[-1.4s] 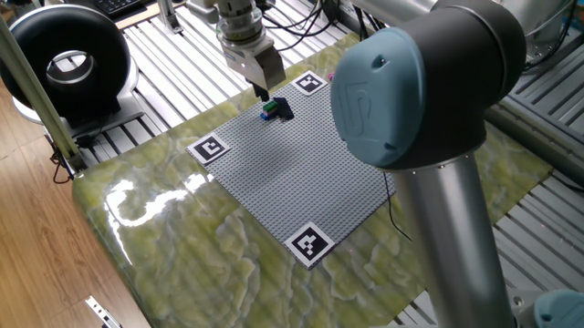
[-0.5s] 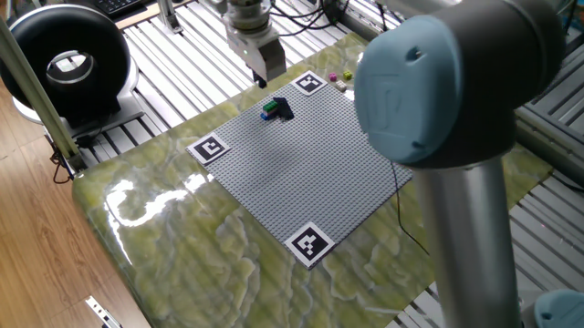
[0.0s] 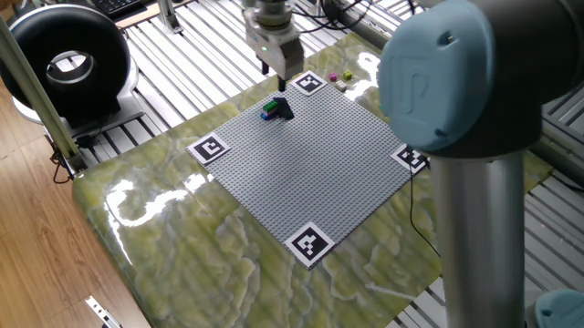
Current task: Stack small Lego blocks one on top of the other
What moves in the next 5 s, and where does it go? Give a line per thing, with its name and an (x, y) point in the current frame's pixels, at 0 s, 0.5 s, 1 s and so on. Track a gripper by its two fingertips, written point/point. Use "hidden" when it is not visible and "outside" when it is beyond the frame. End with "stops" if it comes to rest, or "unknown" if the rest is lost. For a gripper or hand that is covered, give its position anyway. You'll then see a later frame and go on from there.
gripper: (275, 90)/(259, 74) (284, 95)/(269, 78) (286, 103)/(273, 85) (285, 112)/(272, 89) (282, 113)/(271, 94) (280, 114)/(269, 94) (281, 119)/(267, 93) (282, 119)/(267, 93) (283, 120)/(270, 95) stops

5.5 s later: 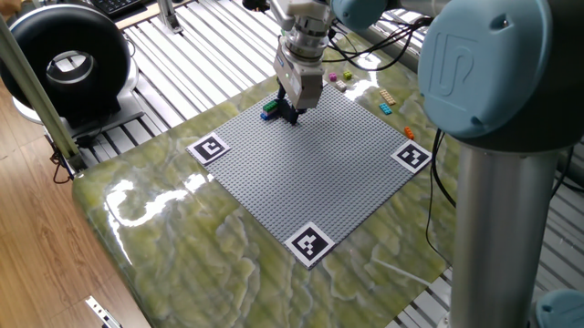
black Lego plate: (287, 111) (287, 110) (287, 110) (287, 110) (288, 109) (285, 97) (278, 92) (271, 93) (267, 96) (259, 95) (255, 91)
gripper: (285, 118)/(276, 100) (284, 119)/(275, 100) (281, 112)/(278, 106) (281, 110)/(280, 108) (284, 109)/(283, 107) (281, 98)/(281, 96) (272, 91)/(271, 89) (268, 90)/(268, 88) (265, 96)/(266, 94) (256, 96)/(258, 95) (252, 94)/(254, 92)

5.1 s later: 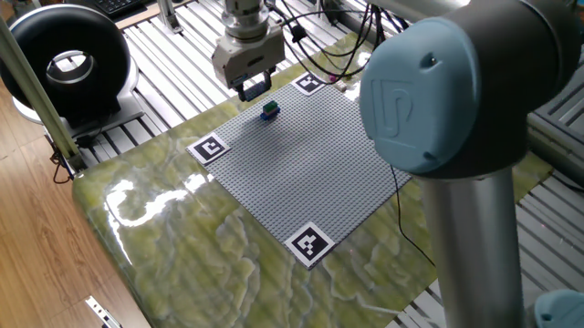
black Lego plate: (255, 90) (261, 92) (263, 94) (265, 97) stops
gripper: (254, 93)/(257, 92) (261, 94)/(263, 93) (261, 98)/(264, 96) (263, 101)/(265, 99) stops

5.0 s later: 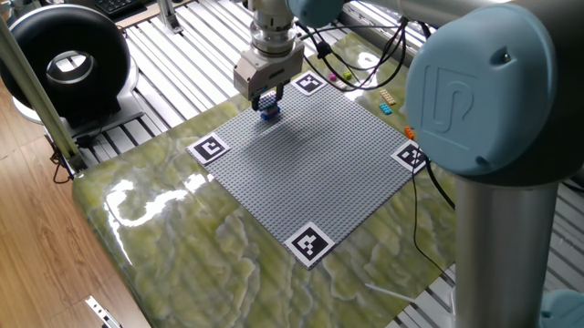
gripper: (264, 102)/(266, 101) (265, 104)/(268, 103) (265, 106)/(267, 104) (265, 107)/(268, 105) (267, 106)/(269, 105) (268, 108)/(270, 107) (266, 111)/(287, 98) (267, 106)/(281, 98) (269, 104)/(272, 103) (268, 99)/(271, 98) (267, 100)/(269, 99)

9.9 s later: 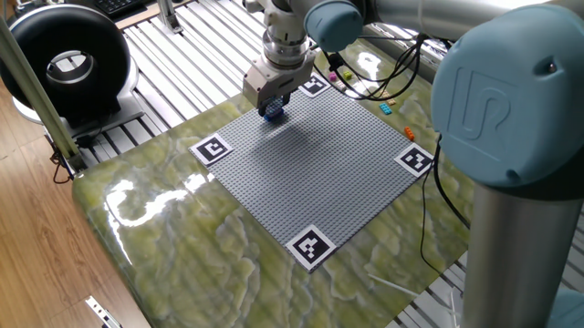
gripper: (271, 108)/(273, 107) (270, 108)/(273, 106) (270, 110)/(272, 109) (265, 116)/(285, 104) (259, 121)/(288, 101) (264, 113)/(289, 94) (256, 117)/(285, 100) (250, 120)/(280, 103) (245, 120)/(276, 104) (243, 121)/(274, 105) (242, 122)/(266, 111)

